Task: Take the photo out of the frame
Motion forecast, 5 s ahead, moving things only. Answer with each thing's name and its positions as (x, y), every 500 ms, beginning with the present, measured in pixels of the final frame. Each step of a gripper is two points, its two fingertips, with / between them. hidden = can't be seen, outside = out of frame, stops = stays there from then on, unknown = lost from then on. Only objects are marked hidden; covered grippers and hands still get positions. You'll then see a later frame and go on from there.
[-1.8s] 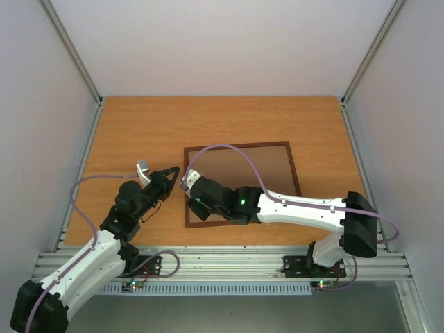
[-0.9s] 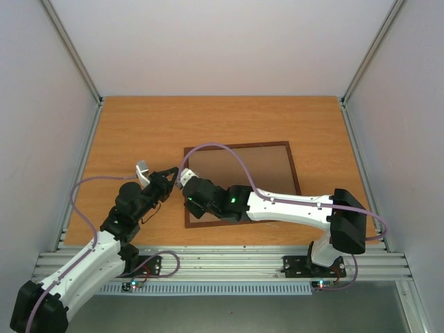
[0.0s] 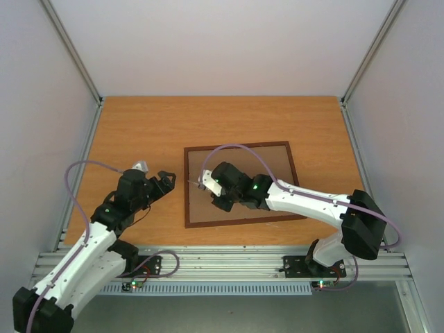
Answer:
small clear-handled screwdriver: (198, 185) (200, 197) (202, 202) (203, 203) (203, 201) (203, 200) (199, 199) (191, 199) (188, 201) (191, 197) (188, 194)
robot's left gripper: (158, 186)/(175, 175) (158, 201)/(176, 189) (175, 201)/(186, 193) (183, 199)/(188, 195) (185, 198)/(188, 196) (186, 198)/(189, 197) (189, 196)/(190, 195) (192, 197)/(193, 196) (186, 200)/(189, 198) (174, 194)/(180, 185) (182, 186)/(182, 175)
robot's right gripper: (212, 195)/(212, 192) (213, 203)/(212, 200) (218, 207)/(217, 204) (216, 206)/(215, 203) (214, 204)/(213, 201) (213, 204)/(212, 201) (205, 200)/(204, 198) (186, 198)/(186, 195) (189, 202)/(188, 199) (191, 194)/(191, 191) (180, 193)/(182, 190)

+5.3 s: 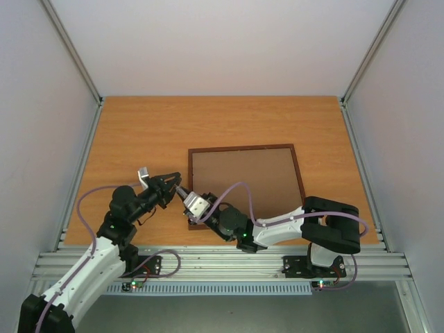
small clear-handled screwdriver: (182, 191) (184, 190) (178, 195) (180, 199) (179, 203) (185, 196) (190, 189) (202, 183) (216, 180) (220, 178) (220, 175)
robot's left gripper: (181, 177)/(180, 173) (181, 171)/(181, 170) (171, 175)/(171, 175) (174, 179)/(174, 179) (173, 181)/(173, 180) (173, 181)/(173, 180) (164, 183)/(171, 175) (167, 182)/(180, 172) (178, 183)/(195, 178) (179, 185)/(196, 182) (181, 184)/(194, 182)
robot's right gripper: (179, 192)/(180, 189) (187, 194)/(191, 188) (190, 199)/(194, 187) (186, 207)/(188, 195) (184, 208)/(186, 199) (183, 202)/(184, 198) (193, 197)/(193, 194) (214, 192)/(214, 189) (229, 191)/(229, 188) (231, 188)/(232, 185) (231, 186)/(232, 183)

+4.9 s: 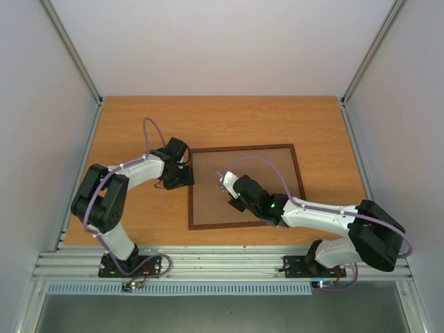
brown wooden picture frame: (245, 185) (245, 185) (245, 185) (243, 192) (245, 207) stops
small clear-handled screwdriver: (220, 175) (220, 175) (220, 175) (219, 178) (219, 184) (217, 188) (213, 190) (207, 191) (203, 192) stops
robot's left gripper: (181, 184)/(195, 182) (184, 185)/(195, 183) (189, 184)/(195, 183) (188, 191)/(191, 191) (189, 202)/(192, 202) (189, 204)/(192, 203) (182, 199)/(192, 198) (175, 196)/(184, 191) (183, 196)/(188, 193) (185, 196)/(189, 194) (188, 195)/(191, 194)
robot's right gripper: (231, 186)/(232, 183) (231, 186)/(232, 183) (231, 185)/(232, 183) (230, 188)/(231, 185) (228, 193)/(229, 190) (226, 196)/(226, 193) (222, 200)/(222, 197) (220, 196)/(219, 193) (217, 200)/(217, 197) stops

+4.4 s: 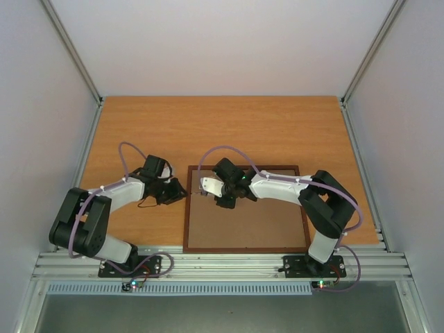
small clear-handled screwdriver: (203, 193) (203, 192) (203, 192) (204, 192) (203, 190) (197, 188) (195, 189) (196, 208) (196, 216) stops
robot's left gripper: (184, 195)/(189, 193) (187, 195)/(190, 194) (190, 193)/(191, 193) (191, 192)/(192, 192) (192, 192)/(193, 191) (192, 190)/(193, 190) (191, 192)/(193, 192) (181, 192)/(187, 190) (179, 194)/(188, 191) (190, 198)/(201, 198) (199, 205)/(206, 207)
robot's right gripper: (216, 199)/(215, 196) (216, 200)/(215, 197) (215, 199)/(214, 196) (215, 196)/(215, 194) (209, 192)/(209, 189) (197, 187)/(197, 185) (194, 186)/(194, 186) (198, 187)/(198, 184) (203, 198)/(209, 180) (228, 193)/(242, 175) (243, 190)/(257, 173)

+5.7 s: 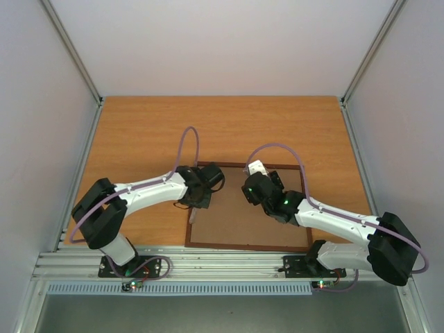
brown wooden picture frame: (249, 205) (249, 205) (249, 205) (249, 205) (249, 205) (249, 205) (249, 205) (249, 205) (247, 198) (242, 182) (242, 175)
small clear-handled screwdriver: (194, 212) (158, 204) (149, 202) (146, 200) stops
robot's left gripper: (198, 200)/(199, 200) (157, 193)/(158, 193) (144, 191)/(145, 191) (144, 196)/(157, 190) (181, 186)/(198, 185) (189, 189)/(201, 189) (193, 188)/(197, 188) (190, 184)/(199, 184) (193, 180)/(196, 180) (187, 159)/(190, 158) (176, 153)/(190, 150)

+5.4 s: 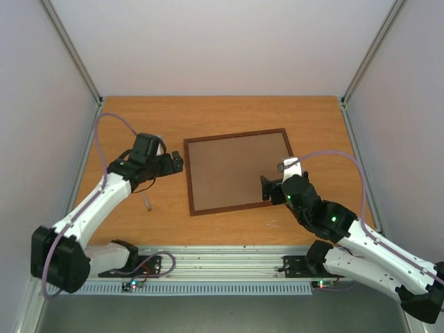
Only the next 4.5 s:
robot's left gripper: (159, 166)/(183, 160) (165, 180)/(185, 173) (181, 190)/(198, 187) (185, 186)/(198, 185) (187, 196)/(197, 196) (190, 199)/(195, 199) (190, 198)/(193, 198) (182, 190)/(185, 190) stops
robot's right gripper: (262, 181)/(288, 167) (256, 192)/(279, 175) (250, 198)/(270, 179) (248, 202)/(266, 182) (246, 204)/(264, 183) (244, 206)/(260, 185) (236, 211)/(250, 188) (224, 220)/(228, 195) (223, 215)/(222, 195) (219, 206)/(217, 190)

